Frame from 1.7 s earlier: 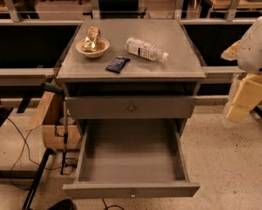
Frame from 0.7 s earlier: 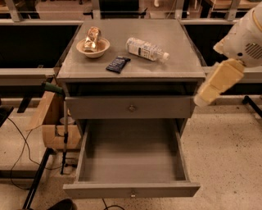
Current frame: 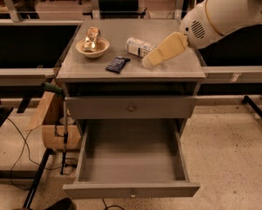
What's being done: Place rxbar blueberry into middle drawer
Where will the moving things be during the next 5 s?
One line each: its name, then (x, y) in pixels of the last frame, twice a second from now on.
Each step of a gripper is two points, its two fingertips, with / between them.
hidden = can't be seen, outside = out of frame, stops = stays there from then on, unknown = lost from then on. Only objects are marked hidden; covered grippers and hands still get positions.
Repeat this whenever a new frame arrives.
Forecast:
dark blue rxbar snack bar: (118, 64) (118, 64) (118, 64) (118, 64) (118, 64) (118, 64) (118, 64) (122, 65) (124, 64) (123, 65) (121, 66)
robot gripper with yellow fingers: (145, 64)/(147, 60) (146, 64)/(148, 60) (137, 66)/(137, 62) (120, 67)/(120, 63) (104, 67)/(105, 63) (93, 67)/(95, 63) (90, 69)/(92, 65) (95, 71)/(97, 66) (102, 70)/(103, 65) (109, 66)/(110, 61) (111, 65)/(112, 60)

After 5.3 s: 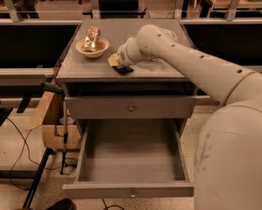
dark blue rxbar snack bar: (120, 66) (125, 64) (130, 63) (130, 76) (129, 88) (128, 99) (126, 111) (126, 131) (123, 149) (122, 155) (121, 162)
robot gripper with yellow fingers: (111, 64)/(111, 60) (115, 60)/(115, 55) (119, 58)/(120, 53) (120, 73)/(122, 66) (120, 86)/(121, 77) (118, 98)/(118, 88) (116, 110)/(115, 100) (116, 130)/(116, 120) (115, 147)/(115, 137) (114, 153)/(114, 146) (112, 159)/(112, 154)

